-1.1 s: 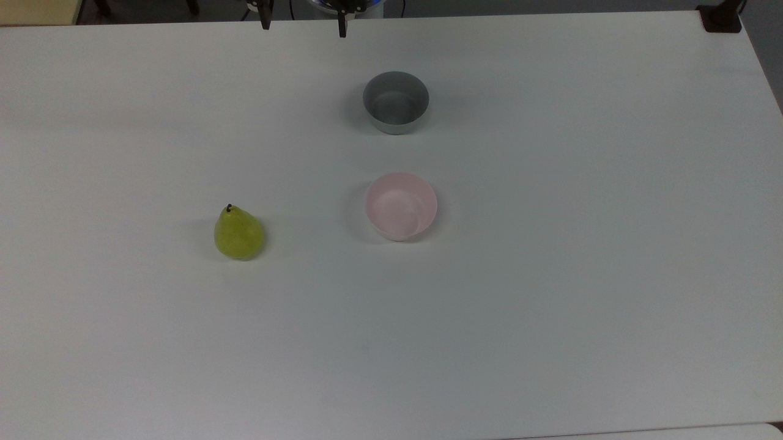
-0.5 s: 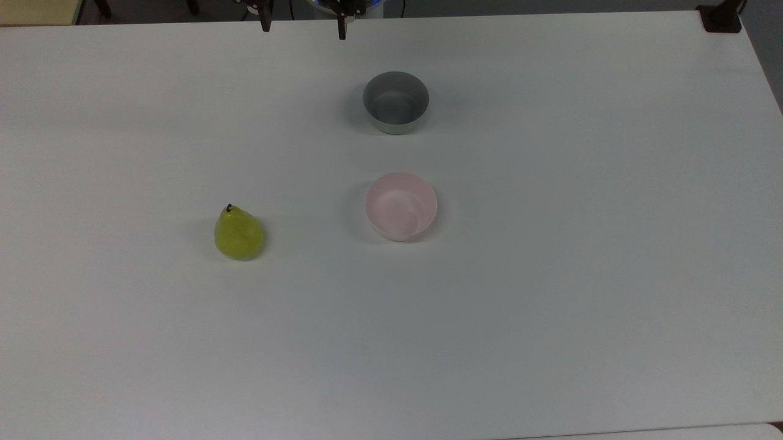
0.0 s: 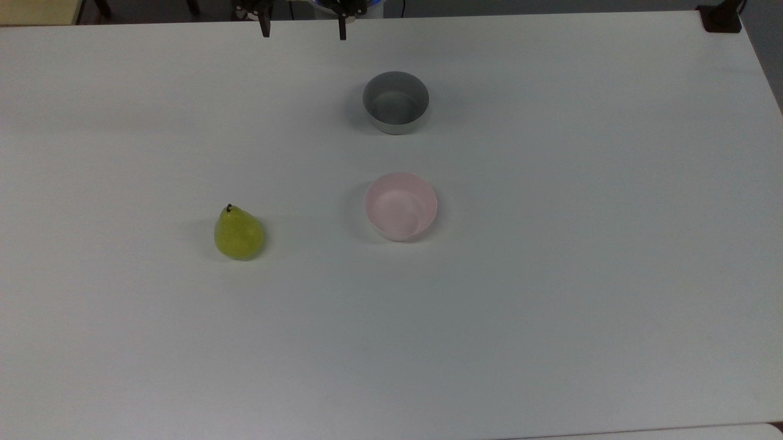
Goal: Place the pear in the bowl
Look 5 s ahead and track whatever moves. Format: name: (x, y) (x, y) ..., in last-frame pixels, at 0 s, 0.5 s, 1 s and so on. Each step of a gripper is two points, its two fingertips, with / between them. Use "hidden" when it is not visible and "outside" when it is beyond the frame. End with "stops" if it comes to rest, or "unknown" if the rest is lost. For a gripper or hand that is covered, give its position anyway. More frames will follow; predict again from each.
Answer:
green pear: (240, 233) (240, 233) (240, 233) (240, 233) (236, 234) (234, 236) (238, 235) (285, 219) (377, 192) (403, 197) (403, 207)
gripper: (271, 34)/(340, 37) (244, 63)/(312, 67) (183, 150)/(247, 154) (195, 203)/(253, 208) (205, 222)/(258, 227) (216, 227)/(254, 230) (215, 226)/(254, 229) (263, 212)/(302, 211) (366, 188)/(403, 181) (385, 196)/(419, 188) (386, 207)/(422, 199)

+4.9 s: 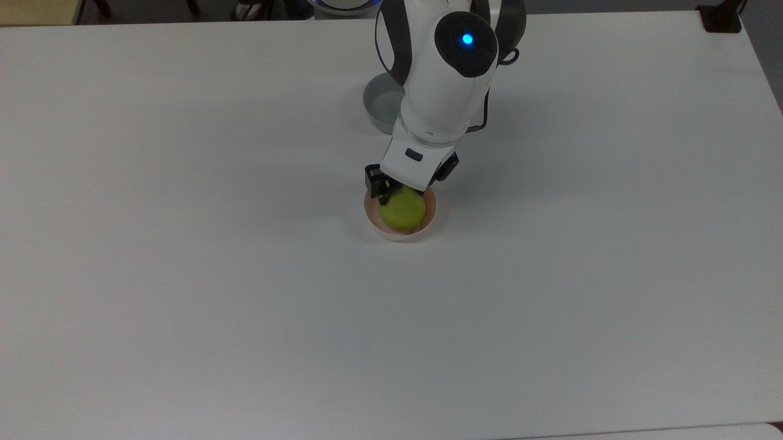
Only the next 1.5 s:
gripper: (386, 205)/(420, 198) (375, 199)/(427, 189) (318, 129)/(382, 130) (256, 19)/(325, 26)

